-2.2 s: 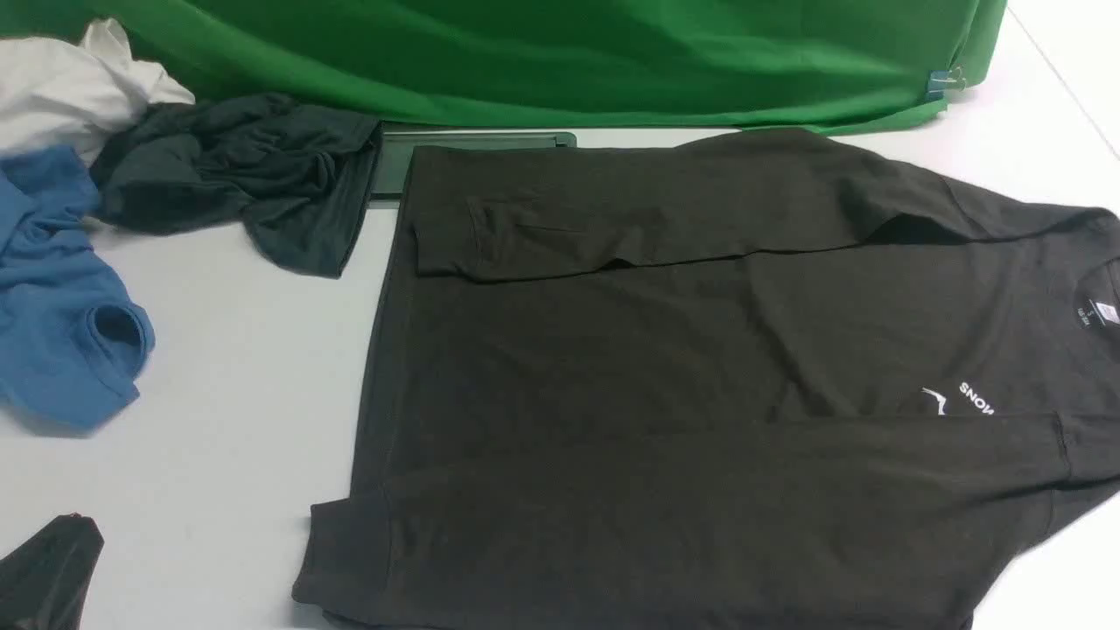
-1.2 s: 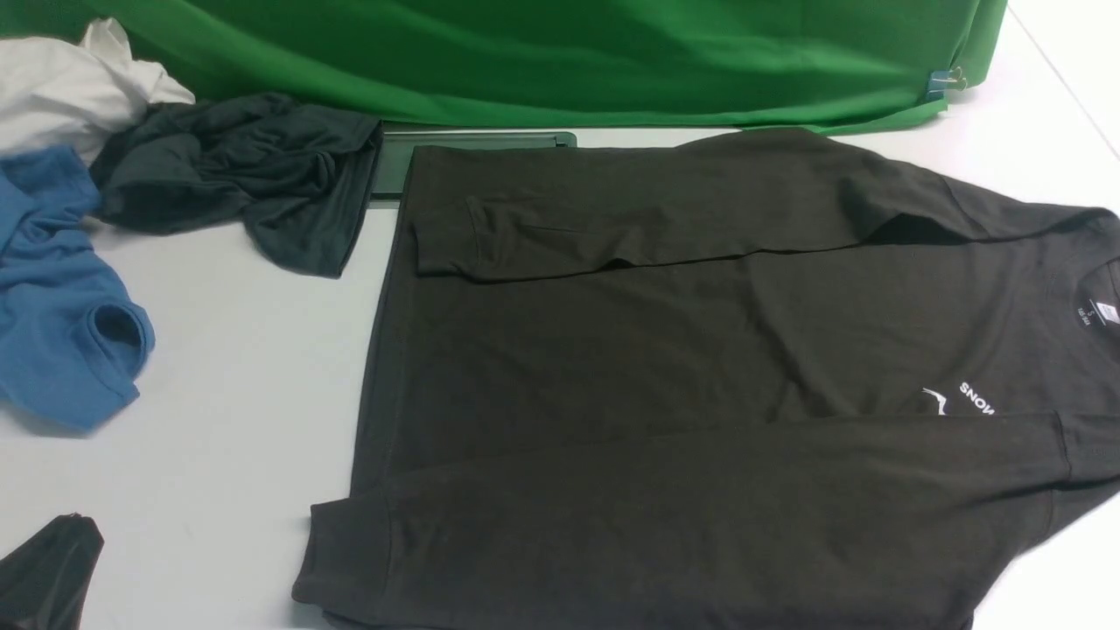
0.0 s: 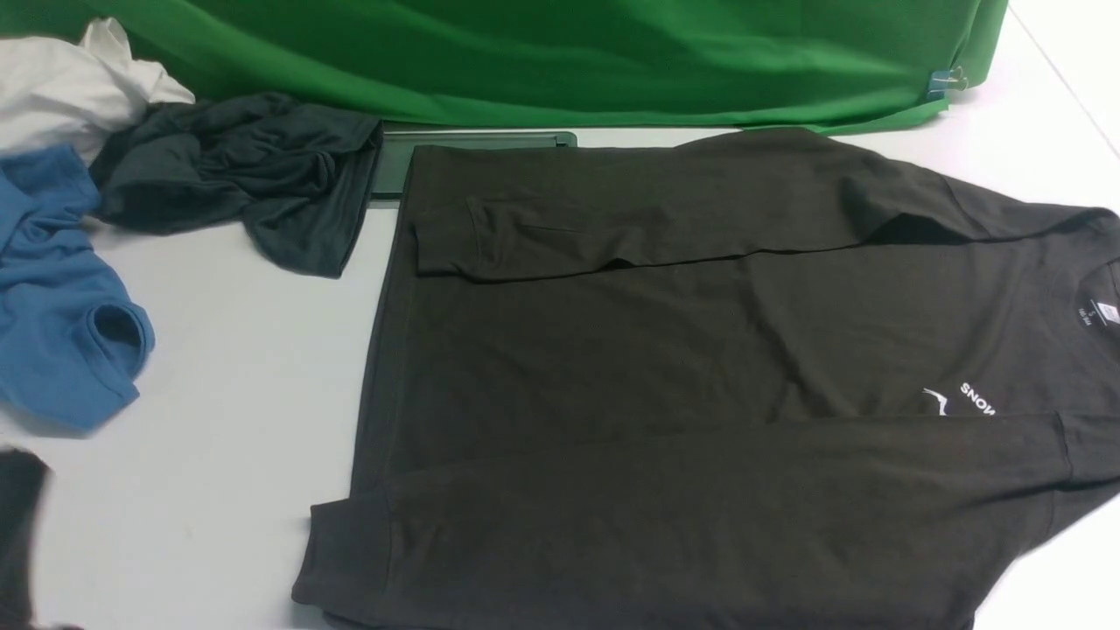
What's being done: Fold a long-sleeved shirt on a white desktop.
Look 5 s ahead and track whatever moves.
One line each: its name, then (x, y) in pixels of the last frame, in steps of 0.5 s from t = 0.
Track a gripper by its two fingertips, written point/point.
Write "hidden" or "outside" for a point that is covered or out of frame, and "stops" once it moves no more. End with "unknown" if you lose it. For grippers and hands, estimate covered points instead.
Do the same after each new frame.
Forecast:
robot's left gripper: (8, 464)/(13, 465) outside (22, 44)/(27, 43) (265, 453)/(269, 453) (259, 407)/(263, 407) (277, 519)/(333, 510) (293, 518)/(372, 517) (333, 516)/(362, 515) (348, 525)/(354, 525) (376, 394)/(382, 395) (407, 290)/(413, 291)
robot's right gripper: outside outside outside (901, 396)/(937, 383) (887, 369)/(923, 357) (872, 338)/(906, 330) stops

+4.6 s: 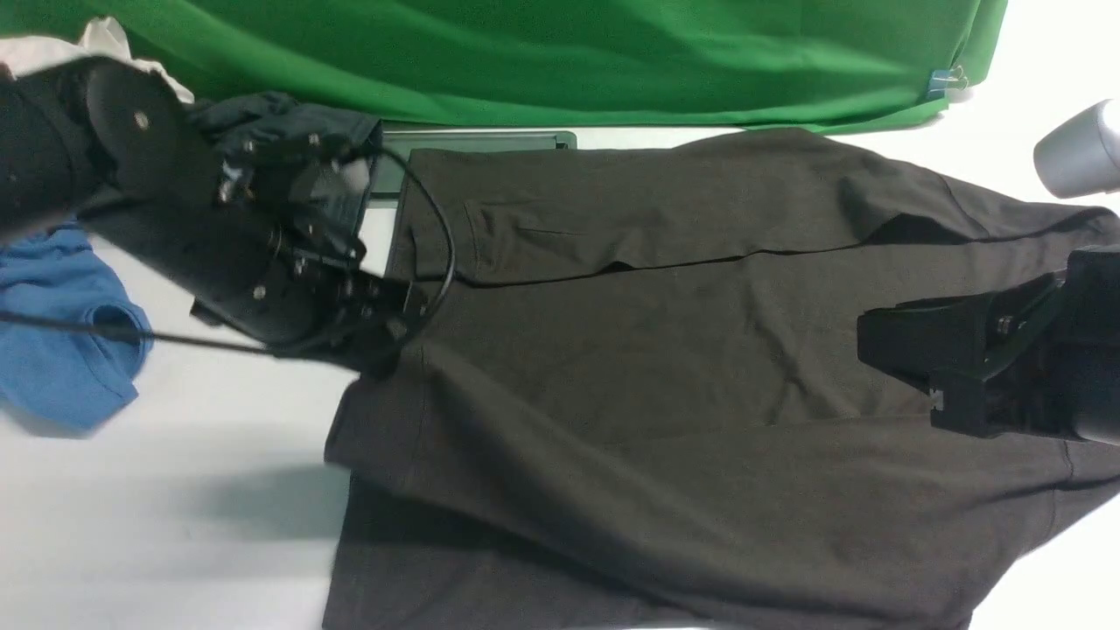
robot's left gripper: (380, 364)/(386, 364) (407, 274)/(413, 275) (404, 303)/(410, 305) (319, 390)/(326, 391) (333, 366)/(340, 367) (347, 231)/(354, 233) (350, 243)/(356, 245) (350, 243)/(357, 245) (354, 184)/(360, 185) (379, 141)/(385, 143) (410, 216)/(416, 217)
robot's right gripper: (867, 335)/(901, 326) (874, 349)/(912, 337) (956, 368)/(1022, 327) (838, 432)/(871, 379) (811, 356)/(831, 299) (929, 335)/(964, 293) (882, 424)/(902, 392) (907, 404)/(909, 400) (950, 403)/(952, 399) (949, 393)/(952, 390) (983, 358)/(997, 353)

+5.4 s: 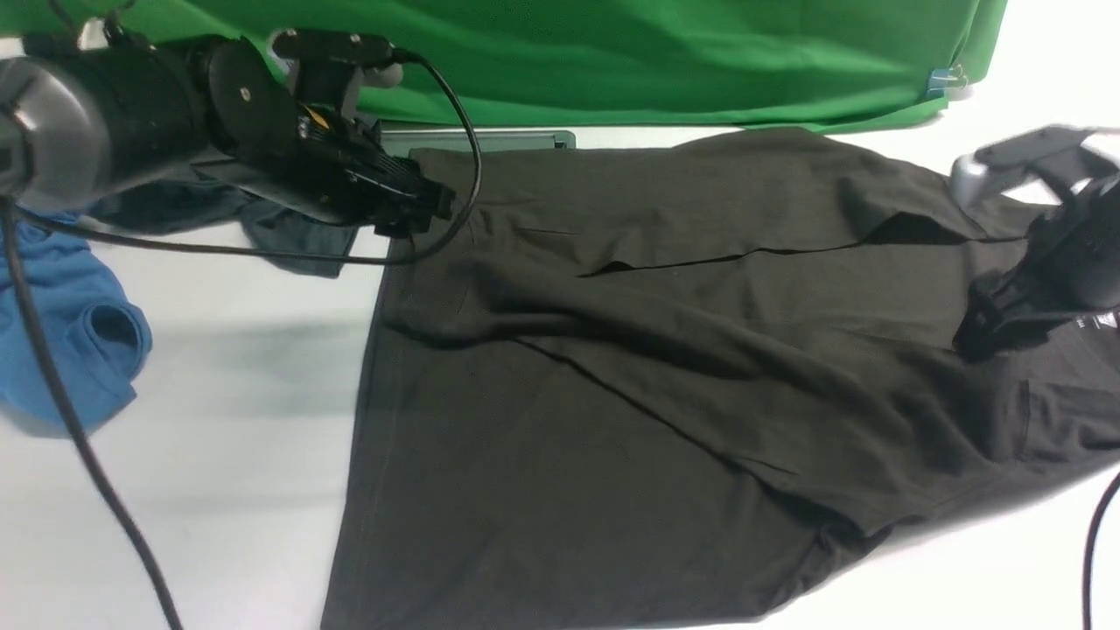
robot's left gripper: (381, 208)/(424, 217) (341, 309)/(429, 316) (354, 206)/(410, 188) (420, 241)/(463, 226) (409, 253)/(454, 239) (425, 237)/(456, 226) (442, 237)/(444, 237) (473, 128)/(475, 127) (441, 81)/(443, 80) (434, 165)/(436, 165) (404, 158)/(406, 158)
robot's right gripper: (964, 345)/(1029, 323) (1010, 366)/(1053, 355) (944, 394)/(950, 392) (915, 390)/(926, 385) (903, 383)/(918, 376) (901, 383)/(920, 374) (900, 385)/(922, 375) (898, 387)/(924, 374) (902, 395)/(930, 382) (1051, 316)/(1089, 306) (1055, 309)/(1093, 301)

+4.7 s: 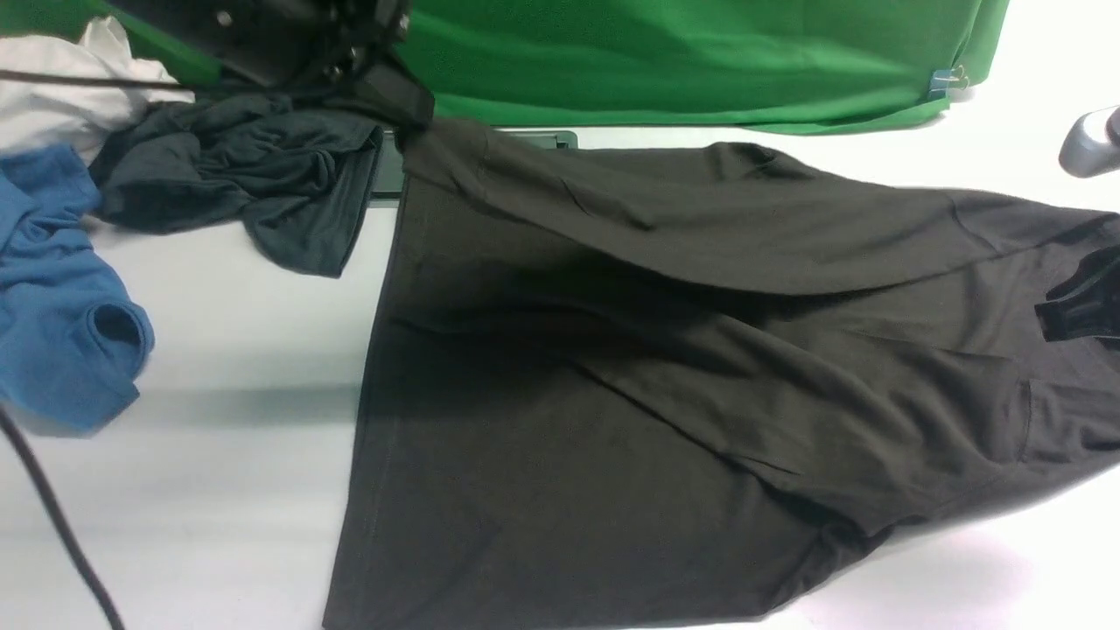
robot's left gripper: (420, 112)/(422, 112) (397, 254)/(403, 253) (331, 314)/(410, 301) (276, 609)/(375, 590) outside/(391, 624) (364, 624)/(367, 623) (270, 512)/(273, 511) (254, 510)/(257, 509) (253, 508)/(257, 507) (253, 507)/(256, 506) (252, 489)/(256, 488)
robot's right gripper: (1059, 309)/(1098, 300) (1052, 308)/(1091, 299) (1053, 318)/(1093, 309) (994, 330)/(1031, 317) (991, 325)/(1028, 312) (1000, 358)/(1036, 344) outside (1057, 504)/(1061, 469) (1041, 503)/(1046, 467) (1015, 536)/(1018, 502) (1058, 564)/(1058, 560)

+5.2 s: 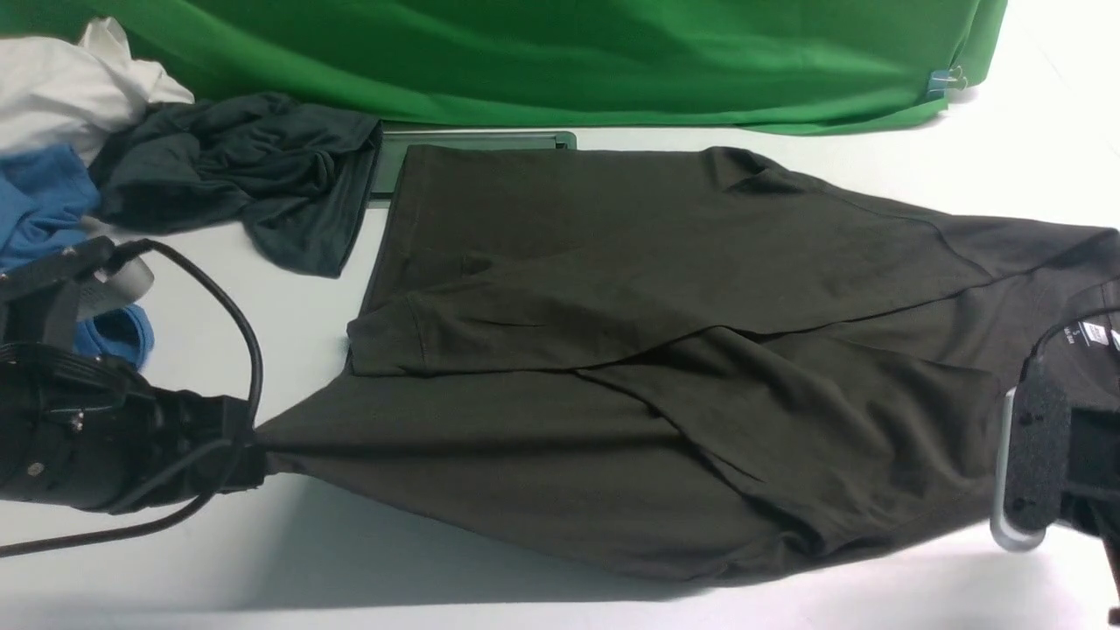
dark gray long-sleeved shirt: (703, 364) (703, 364) (705, 369) (710, 383) (708, 348) (705, 295) (711, 270) stops
robot's left gripper: (247, 465)/(251, 464) (247, 464)/(250, 464) (247, 462)/(251, 461) (247, 469)/(250, 469) (270, 385)/(273, 384) (334, 153)/(337, 153) (377, 157)/(386, 154) (329, 103)/(395, 92) (316, 68)/(383, 56) (338, 88)/(396, 74) (339, 87)/(396, 74)
robot's right gripper: (1068, 524)/(1068, 520) (1026, 540)/(1028, 475) (1007, 544)/(1008, 486) (1042, 552)/(1042, 546) (1053, 431)/(1054, 425) (983, 261)/(985, 257) (905, 192)/(921, 180) (854, 146)/(903, 105) (662, 246)/(683, 198) (697, 228)/(699, 223) (721, 119)/(724, 116)

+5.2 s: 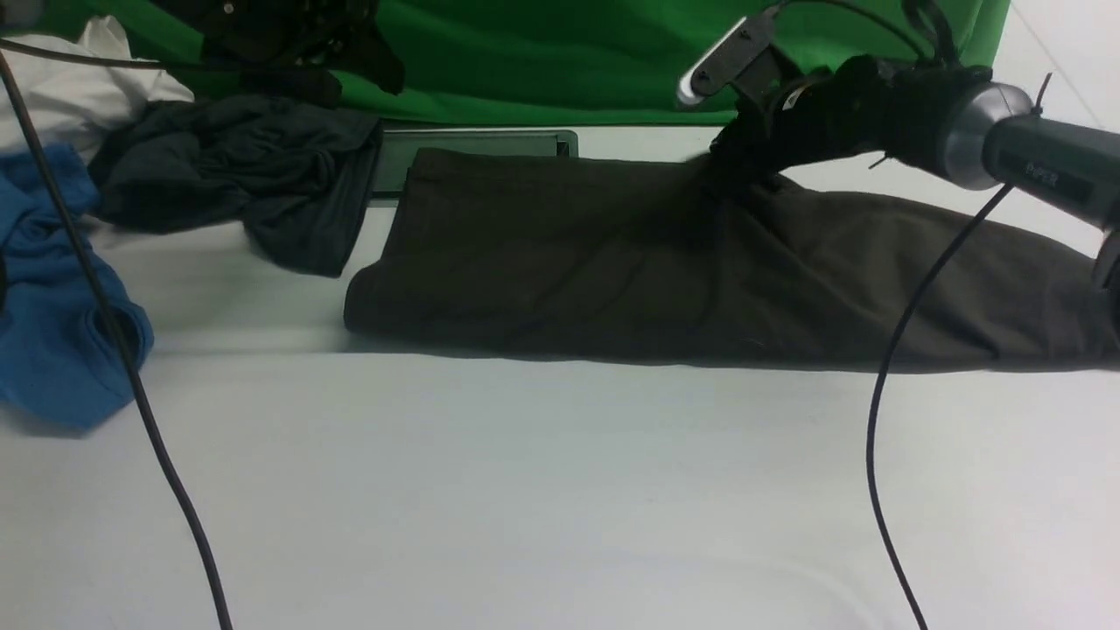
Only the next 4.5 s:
dark gray long-sleeved shirt: (714, 268) (714, 270) (714, 270) (714, 270) (714, 271) (705, 297) (683, 360) (661, 423) (654, 423) (650, 426)
robot's left gripper: (340, 92)/(397, 80) (314, 223)/(376, 208) (347, 320)/(403, 285) (349, 313)/(404, 280) (356, 321)/(410, 288) (373, 323)/(414, 298) (333, 333)/(345, 328) (260, 478)/(274, 473) (250, 477)/(266, 471) (206, 513)/(296, 478)
robot's right gripper: (720, 148)/(731, 138) (813, 65)/(878, 26) (1059, 122)/outside outside (1111, 313)/outside outside outside outside outside (951, 233)/(955, 233)

